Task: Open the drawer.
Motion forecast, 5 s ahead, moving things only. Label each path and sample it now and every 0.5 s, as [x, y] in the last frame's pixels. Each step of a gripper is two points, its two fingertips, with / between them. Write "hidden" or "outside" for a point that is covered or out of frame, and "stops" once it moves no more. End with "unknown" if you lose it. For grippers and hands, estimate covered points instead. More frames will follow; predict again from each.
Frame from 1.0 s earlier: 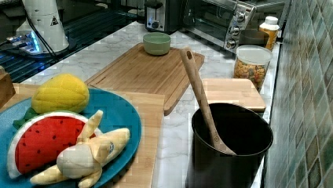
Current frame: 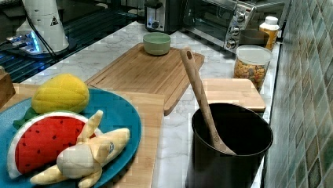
robot gripper: outside [137, 26]/[149, 14] [116, 44]/[129, 32] [96, 62]/[109, 51] [91, 71]/[105, 60] [90, 78]/[105, 67] [88, 85]/[104, 74] [89, 93]/[105, 83] [89, 100]/[108, 92] [92, 103]/[110, 94] [97, 91]/[112, 83]

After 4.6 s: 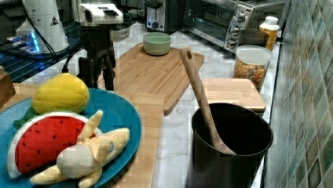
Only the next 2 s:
wooden drawer: hidden hidden [84, 100] [93, 85] [98, 76]
robot gripper: [93, 103]/[110, 94] [98, 88]/[113, 80] [105, 74]/[117, 67] [113, 60]/[124, 56] [118, 52]/[129, 50]

